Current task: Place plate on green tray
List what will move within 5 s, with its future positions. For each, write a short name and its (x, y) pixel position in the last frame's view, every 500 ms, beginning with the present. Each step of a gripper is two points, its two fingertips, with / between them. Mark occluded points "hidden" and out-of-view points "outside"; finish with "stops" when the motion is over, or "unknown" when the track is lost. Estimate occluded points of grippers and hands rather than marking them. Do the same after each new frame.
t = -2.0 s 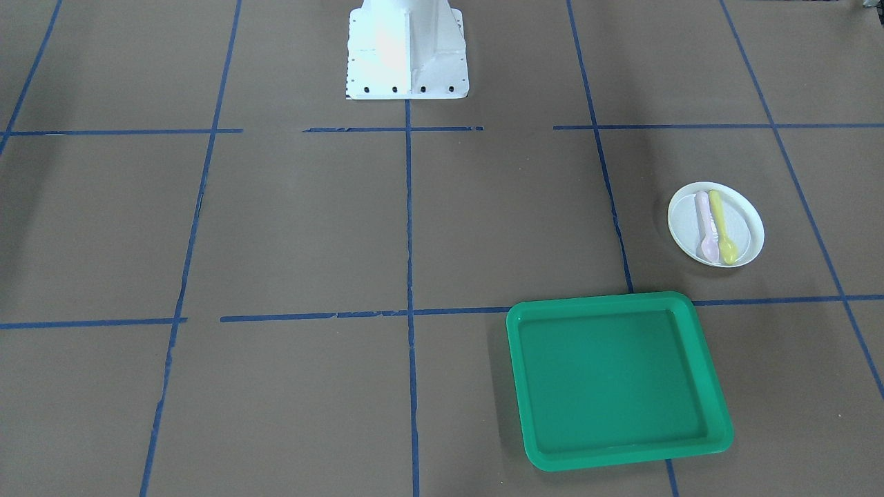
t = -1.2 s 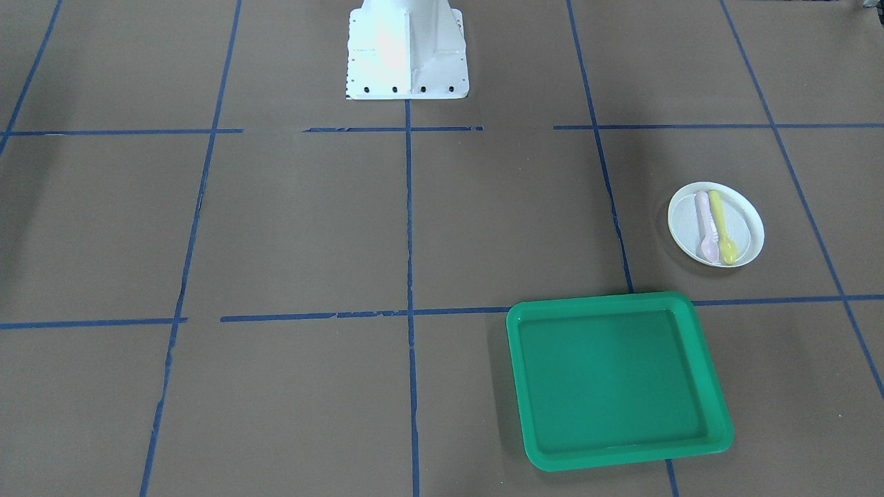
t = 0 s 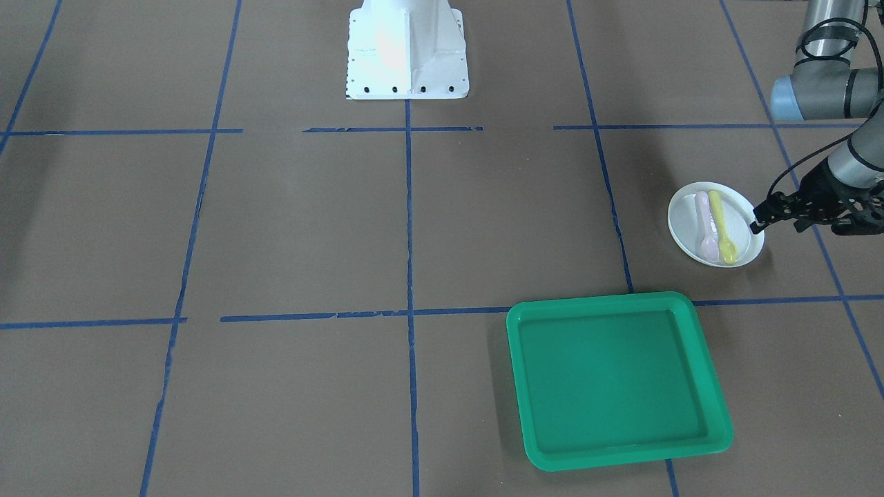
white plate: (716, 225) (716, 225) (716, 225) (711, 219) (707, 212) (719, 206) (738, 201) (705, 254) (669, 311) (634, 366) (624, 372)
yellow plastic spoon: (722, 229) (722, 229) (722, 229) (718, 223) (713, 217) (724, 212) (743, 207) (711, 258) (675, 313) (640, 366) (630, 371)
pink plastic spoon: (707, 229) (707, 229) (707, 229) (702, 224) (697, 219) (707, 212) (725, 206) (694, 262) (660, 321) (627, 379) (616, 384)
black robot gripper: (756, 213)/(753, 229) (748, 213)/(746, 229) (746, 214)/(745, 229) (746, 211)/(746, 222) (747, 208)/(748, 214) (761, 204)/(762, 209) (780, 199)/(782, 205) (746, 243)/(747, 248) (707, 290)/(708, 295) (669, 336)/(671, 340) (661, 342)/(662, 347)

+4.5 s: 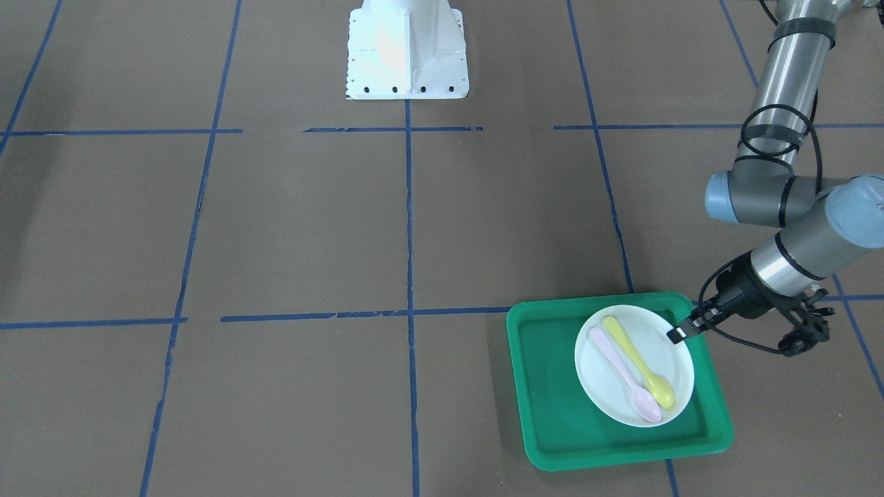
white plate: (634, 366) (624, 372) (614, 377) (605, 382) stops
yellow plastic spoon: (641, 366) (630, 371) (620, 375) (610, 380) stops
pink plastic spoon: (627, 378) (617, 384) (606, 390) (597, 395) stops
black robot gripper: (670, 335)/(671, 340) (661, 342)/(663, 346) (653, 349)/(654, 353) (650, 352)/(651, 356) (700, 322)/(702, 328) (768, 282)/(769, 288) (835, 242)/(837, 247) outside outside outside outside

